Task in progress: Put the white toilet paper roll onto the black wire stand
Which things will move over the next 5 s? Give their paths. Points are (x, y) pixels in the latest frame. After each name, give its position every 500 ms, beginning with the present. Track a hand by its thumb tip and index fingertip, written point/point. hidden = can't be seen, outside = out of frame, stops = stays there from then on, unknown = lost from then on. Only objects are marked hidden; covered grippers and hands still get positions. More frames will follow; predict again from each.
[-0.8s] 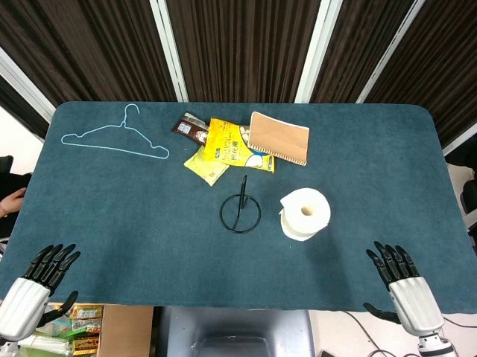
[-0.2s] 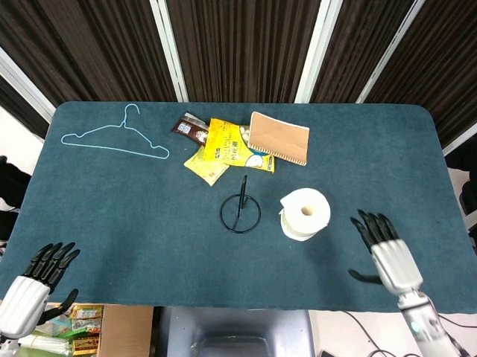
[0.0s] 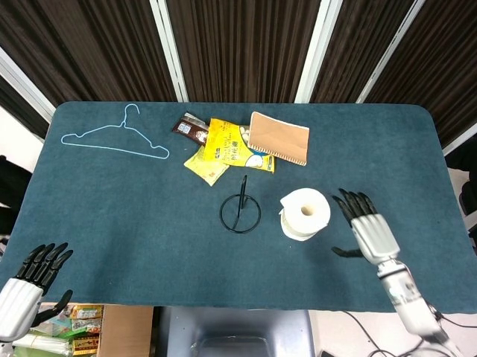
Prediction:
white toilet paper roll: (305, 214) (304, 214) (303, 215) (301, 210) (299, 193) (268, 181) (255, 178) (254, 177) (251, 184) (238, 205) (236, 207)
left robot hand: (70, 291)/(72, 251) (71, 290)/(73, 250) (72, 289)/(73, 249) (72, 290)/(74, 250) (76, 289)/(79, 250) (77, 288)/(80, 248) (79, 286)/(82, 246) (75, 289)/(78, 250) (69, 292)/(72, 251) (66, 295)/(68, 254) (72, 292)/(75, 252)
right robot hand: (333, 248)/(333, 196) (316, 237)/(315, 188) (307, 236)/(303, 188) (307, 232)/(303, 185) (308, 221)/(305, 163) (277, 212)/(273, 147) (260, 207)/(259, 143) (257, 204)/(258, 145) (254, 208)/(256, 152) (262, 205)/(268, 145) (289, 221)/(288, 158)

